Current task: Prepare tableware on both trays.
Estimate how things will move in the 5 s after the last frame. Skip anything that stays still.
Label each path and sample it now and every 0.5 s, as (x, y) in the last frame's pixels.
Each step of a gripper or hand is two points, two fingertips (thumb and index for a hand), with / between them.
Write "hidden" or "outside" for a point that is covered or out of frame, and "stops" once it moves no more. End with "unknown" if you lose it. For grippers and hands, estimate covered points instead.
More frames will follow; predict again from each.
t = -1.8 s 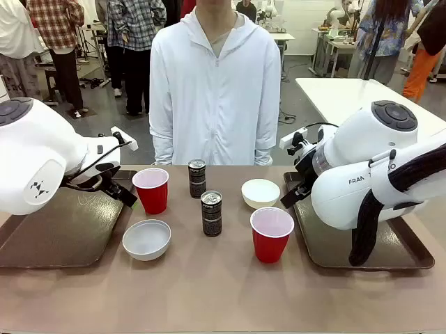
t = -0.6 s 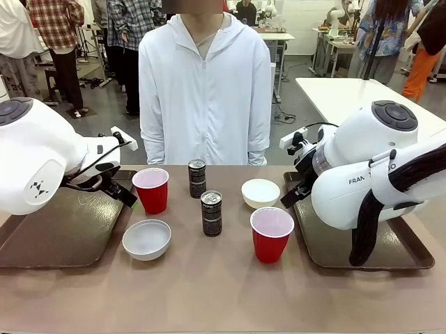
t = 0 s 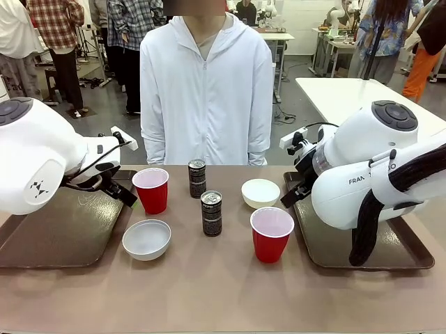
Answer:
hand on the right: outside outside outside outside outside outside outside outside (231, 143)/(231, 149) (205, 161)/(199, 173) (206, 160)/(195, 175)
robot's left gripper: (134, 204)/(111, 189) (125, 191)/(103, 174) (94, 214)/(74, 194) (99, 210)/(78, 194) (80, 194)/(59, 195) (12, 181)/outside outside outside outside outside (31, 161)/(5, 170)
robot's right gripper: (308, 188)/(285, 203) (332, 181)/(309, 203) (361, 225)/(335, 254) (359, 224)/(331, 249) (374, 216)/(351, 219) outside/(439, 192) outside outside stops

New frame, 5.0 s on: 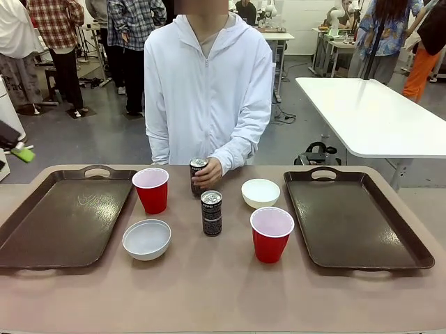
black soda can: (199, 177) (203, 108) (215, 79) (272, 120) (349, 165) (353, 175) stops
white bowl: (147, 239) (147, 239) (147, 239) (147, 239) (147, 239) (147, 239) (147, 239) (149, 239) (150, 239) (146, 234) (123, 210)
hand on the right: (206, 160)/(195, 175) (213, 96)/(193, 102) (226, 67)/(206, 69) (284, 106)/(267, 108) (364, 151)/(341, 158) (369, 162)/(341, 169) outside outside outside outside outside
robot's left gripper: (31, 161)/(5, 170) (89, 184)/(60, 179) (118, 211)/(88, 201) (116, 208)/(86, 198) (133, 222)/(98, 218) (148, 243)/(114, 240) (141, 243)/(136, 244) (135, 241)/(135, 241) (135, 237)/(133, 237) (132, 238)/(130, 238) (105, 209)/(103, 209)

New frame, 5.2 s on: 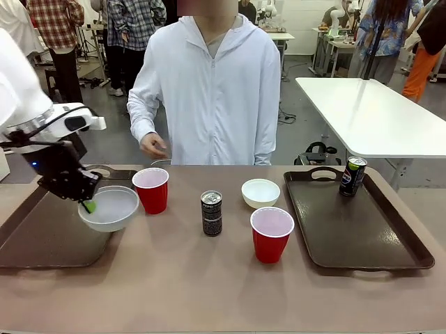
red plastic cup: (151, 190) (151, 190) (137, 179) (78, 176) (64, 183) stops
white bowl: (109, 209) (68, 205) (43, 207) (45, 212) (50, 226) (59, 228) (68, 228) stops
hand on the left: (167, 148)/(166, 156) (172, 175)/(130, 182) (156, 171)/(119, 178) (99, 169)/(59, 176) (83, 178)/(47, 181) outside outside outside outside outside outside
robot's left gripper: (93, 209)/(92, 209) (55, 207)/(53, 207) (25, 208)/(24, 208) (30, 214)/(29, 213) (30, 225)/(28, 224) (40, 226)/(39, 226) (53, 230)/(52, 230) (62, 230)/(52, 230) (67, 228)/(41, 227) (55, 214)/(22, 211) (46, 201)/(8, 200)

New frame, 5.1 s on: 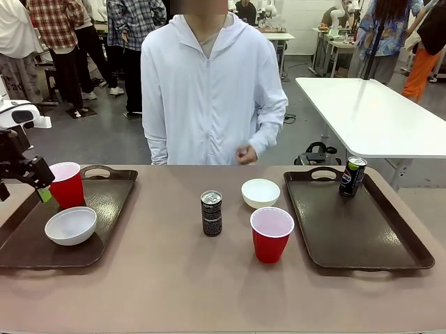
red plastic cup: (271, 234) (271, 234) (272, 234) (265, 209) (240, 141) (197, 60) (198, 67) (236, 122) (304, 175) (327, 186) (326, 187)
hand on the right: (238, 152)/(237, 159) (246, 177)/(259, 189) (254, 202)/(280, 219) (262, 199)/(278, 218) (258, 143)/(234, 158) (217, 62)/(181, 73) (218, 67)/(186, 78) (253, 117)/(236, 128) (316, 159)/(295, 174) (331, 168)/(307, 178) (309, 161)/(306, 167)
robot's left gripper: (46, 201)/(8, 200) (46, 201)/(9, 200) (46, 171)/(15, 178) (25, 146)/(8, 166) outside outside stops
robot's right gripper: outside outside outside outside/(423, 213) (413, 208)/(377, 195) (413, 206)/(377, 193) (374, 202)/(335, 197) (328, 183)/(293, 181) (346, 216)/(311, 216) (383, 244)/(347, 246) (360, 225)/(322, 225)

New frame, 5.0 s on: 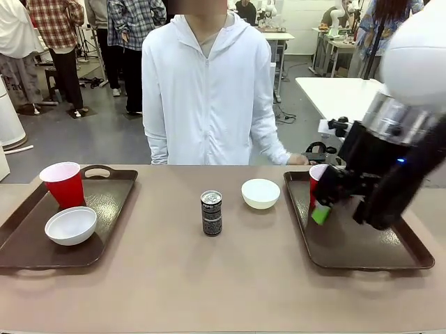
black soda can: (212, 214) (212, 214) (212, 214) (212, 214) (212, 214) (212, 214) (212, 214) (206, 187) (199, 141) (192, 70) (161, 100)
white bowl: (261, 193) (261, 193) (261, 193) (261, 193) (261, 193) (261, 193) (261, 193) (260, 193) (258, 194) (255, 196) (274, 194)
hand on the left: outside outside outside outside outside (181, 159)/(179, 169) (212, 188)/(192, 208) (203, 167)/(196, 188) (192, 129)/(200, 147) (181, 64)/(201, 75) (158, 93)/(161, 102)
robot's right gripper: (360, 225)/(322, 225) (320, 202)/(283, 197) (324, 202)/(287, 197) (317, 195)/(281, 195) (291, 181)/(260, 179) (285, 188)/(257, 187) (286, 191)/(258, 191) (283, 200)/(265, 201) (276, 200)/(272, 200) (271, 195)/(270, 195) (295, 193)/(294, 193)

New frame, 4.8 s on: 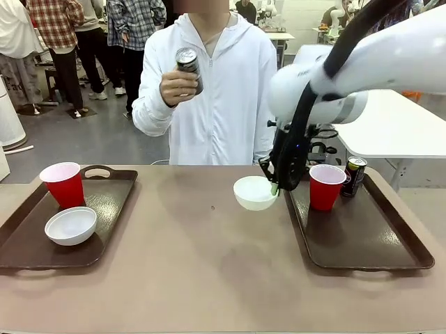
black soda can: (190, 72) (118, 143) (110, 161) (103, 180) stops
white bowl: (256, 193) (302, 197) (317, 202) (333, 207) (343, 221) (342, 231) (348, 235) stops
hand on the left: (178, 66)/(197, 77) (128, 134)/(107, 141) (127, 140)/(117, 148) (126, 147)/(128, 154) outside outside outside outside outside outside outside
robot's right gripper: (277, 194)/(276, 194) (327, 201)/(325, 200) (356, 211)/(355, 211) (356, 211)/(355, 211) (366, 220)/(365, 220) (366, 230)/(362, 230) (375, 229)/(353, 229) (383, 219)/(347, 217) (396, 185)/(357, 181) stops

